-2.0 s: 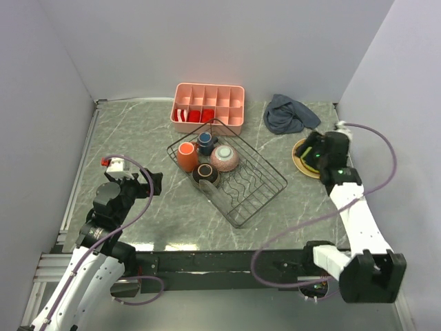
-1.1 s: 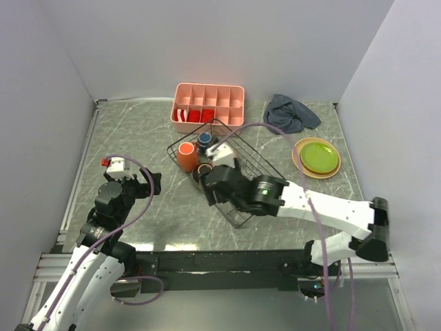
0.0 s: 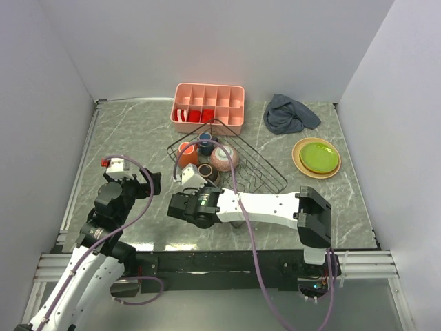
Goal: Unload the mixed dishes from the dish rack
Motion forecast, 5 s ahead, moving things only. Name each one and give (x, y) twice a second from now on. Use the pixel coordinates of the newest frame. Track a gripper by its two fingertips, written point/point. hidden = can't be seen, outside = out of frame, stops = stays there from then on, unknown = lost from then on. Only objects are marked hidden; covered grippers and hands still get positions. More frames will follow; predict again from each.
clear glass plate: hidden hidden hidden (272, 163) (315, 152) (323, 153) (321, 155) (320, 156) (320, 156) (320, 156) hidden
robot's left gripper: (136, 175)/(159, 173) (136, 175)/(159, 173) (136, 175)/(159, 173) (136, 175)/(159, 173) (136, 175)/(160, 173) (136, 175)/(160, 173) (134, 175)/(158, 172) (135, 175)/(158, 173) (137, 175)/(160, 173) (142, 175)/(165, 175) (145, 177)/(167, 175)
robot's right gripper: (222, 190)/(222, 190) (225, 185)/(225, 184) (242, 168)/(243, 167) (302, 150)/(303, 150) (334, 157)/(335, 157) (336, 163)/(336, 163) (333, 166)/(333, 167) (333, 157)/(342, 166) (327, 150)/(343, 163) (302, 145)/(322, 155) (255, 166)/(276, 166)

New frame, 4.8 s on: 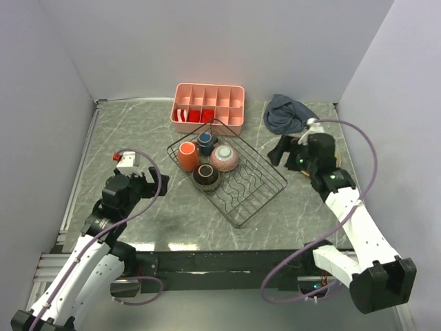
orange mug: (187, 157) (187, 157) (187, 157) (188, 157) (189, 157) (189, 157) (189, 156) (188, 155) (186, 149) (187, 146) (198, 148)
robot's left gripper: (145, 177)/(168, 177) (149, 160)/(172, 154) (169, 149)/(194, 145) (172, 152)/(196, 152) (176, 153)/(198, 154) (178, 152)/(199, 152) (179, 155)/(198, 155) (178, 155)/(197, 155) (174, 148)/(194, 147) (167, 146)/(186, 142) (185, 152)/(198, 146)
robot's right gripper: (269, 154)/(290, 157) (256, 179)/(276, 177) (257, 182)/(277, 180) (256, 181)/(276, 180) (256, 180)/(276, 180) (256, 183)/(276, 183) (256, 184)/(276, 185) (257, 185)/(276, 186) (254, 184)/(274, 185) (240, 175)/(255, 175) (226, 161)/(234, 159)

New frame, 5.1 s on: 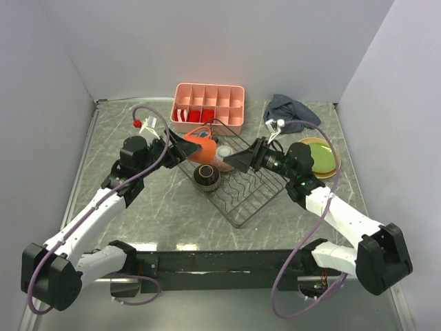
orange mug: (201, 148) (206, 147) (209, 148) (218, 155) (246, 147) (280, 133) (284, 139) stops
robot's left gripper: (189, 153)/(200, 146) (198, 151)/(203, 143) (204, 156)/(207, 147) (196, 159)/(203, 151) (154, 156)/(175, 152) (140, 170)/(165, 167) (139, 169)/(164, 167) (139, 169)/(164, 168) (141, 170)/(165, 169) (149, 158)/(174, 154) (178, 137)/(201, 134)
robot's right gripper: (224, 158)/(231, 155) (214, 155)/(218, 151) (209, 156)/(209, 155) (216, 162)/(216, 162) (247, 152)/(248, 151) (273, 137)/(275, 137) (275, 144)/(277, 143) (273, 146)/(279, 145) (268, 131)/(288, 128) (275, 137)/(299, 137) (278, 161)/(300, 161)

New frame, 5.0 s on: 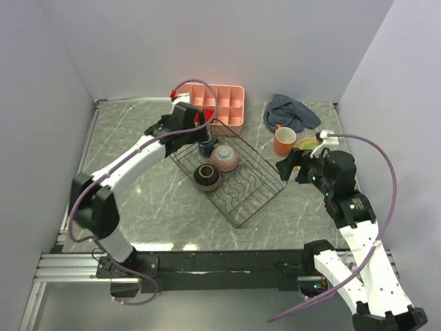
dark blue mug: (206, 143) (206, 143) (206, 143) (206, 143) (205, 143) (204, 142) (206, 146) (211, 151) (217, 152) (220, 154) (233, 154)
robot's left gripper: (179, 137)/(203, 134) (190, 141)/(212, 139) (193, 145)/(214, 141) (195, 144)/(213, 141) (196, 145)/(211, 142) (192, 139)/(208, 134) (191, 149)/(204, 141) (206, 156)/(212, 145) (212, 156)/(215, 145) (215, 158)/(217, 147) (201, 161)/(212, 150)
robot's right gripper: (278, 163)/(300, 162) (275, 173)/(296, 171) (273, 176)/(294, 174) (272, 178)/(292, 176) (271, 178)/(292, 176) (267, 179)/(286, 175) (251, 175)/(261, 172) (237, 166)/(243, 161) (222, 162)/(226, 156) (220, 159)/(220, 159) (235, 161)/(235, 161)

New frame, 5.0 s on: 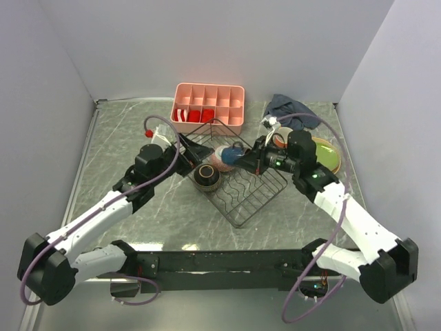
dark blue mug: (233, 154) (271, 161) (305, 170) (324, 189) (333, 194) (335, 195) (335, 195) hidden hidden hidden hidden
robot's left gripper: (201, 161)/(212, 149) (151, 154)/(174, 148) (140, 159)/(165, 155) (138, 159)/(164, 155) (137, 158)/(163, 154) (138, 159)/(164, 155) (144, 160)/(169, 158) (166, 153)/(191, 156) (197, 148)/(220, 155) (201, 147)/(223, 153) (191, 143)/(213, 146)
robot's right gripper: (235, 161)/(235, 161) (282, 161)/(284, 161) (302, 169)/(303, 169) (320, 188)/(321, 188) (328, 191)/(330, 192) (322, 180)/(341, 191) (317, 160)/(340, 172) (278, 166)/(299, 170) (275, 174)/(296, 177) (277, 182)/(298, 184) (275, 185)/(296, 185)

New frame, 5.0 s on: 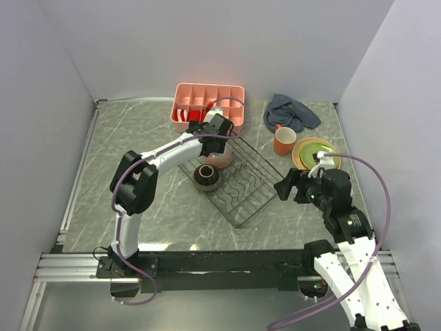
pink speckled bowl: (218, 155) (210, 152) (209, 152) hidden (209, 151) (209, 151) (208, 150) (208, 149) (207, 148) (206, 146) hidden
robot's left gripper: (191, 143)/(213, 146) (181, 139)/(203, 142) (198, 142)/(219, 152) (207, 145)/(224, 159) (207, 148)/(223, 163) (207, 147)/(221, 162) (206, 145)/(219, 159) (208, 146)/(218, 158) (208, 146)/(218, 157) (207, 141)/(219, 152) (200, 137)/(217, 144)

